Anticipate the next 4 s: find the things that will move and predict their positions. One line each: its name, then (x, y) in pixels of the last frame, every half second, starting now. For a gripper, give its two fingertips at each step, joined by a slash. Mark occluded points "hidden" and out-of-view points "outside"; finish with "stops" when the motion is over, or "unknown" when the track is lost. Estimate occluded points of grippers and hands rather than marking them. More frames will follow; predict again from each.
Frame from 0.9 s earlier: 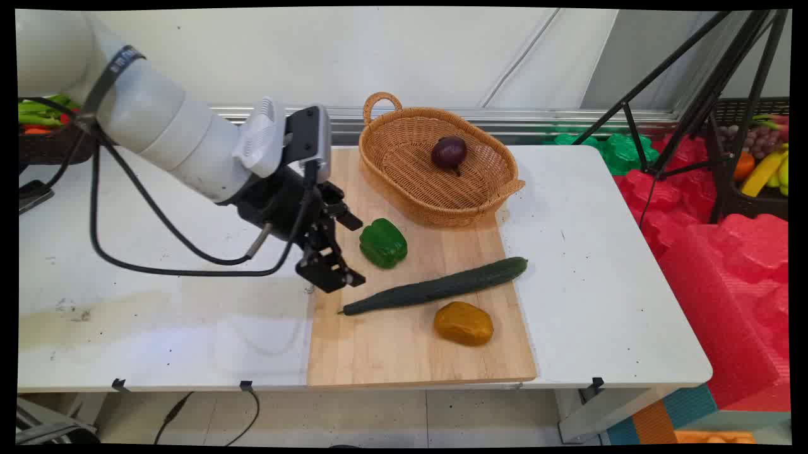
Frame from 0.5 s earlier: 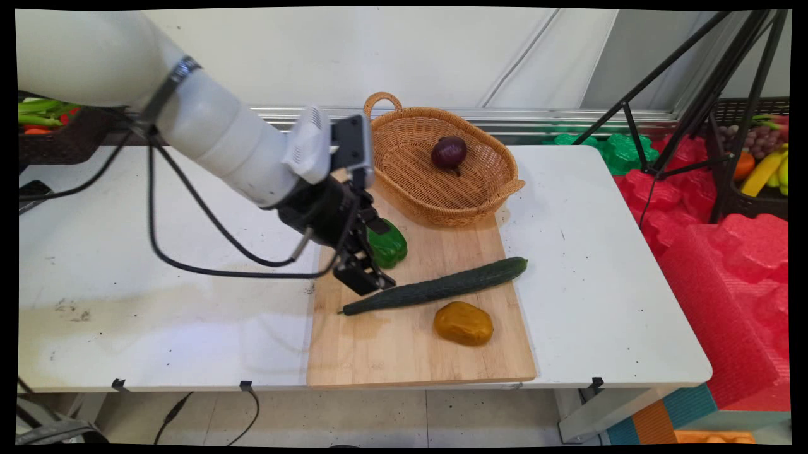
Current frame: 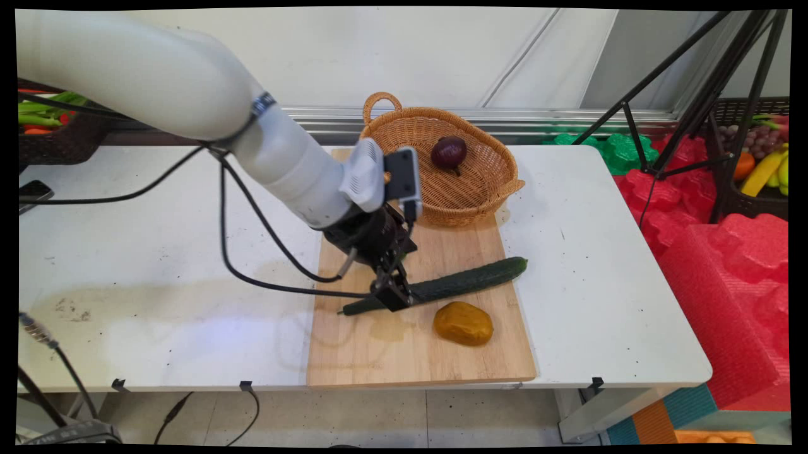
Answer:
dark green cucumber: (436, 288) (436, 288) (435, 283) (435, 278) (434, 267) (429, 213) (424, 160) (432, 152) (445, 161)
black robot gripper: (414, 248)/(409, 303) (425, 263)/(423, 316) (423, 264)/(421, 307) (419, 264)/(418, 296) (416, 258)/(415, 281) (413, 206)/(412, 229) (411, 154)/(409, 177) (421, 147)/(420, 169) (434, 155)/(434, 176)

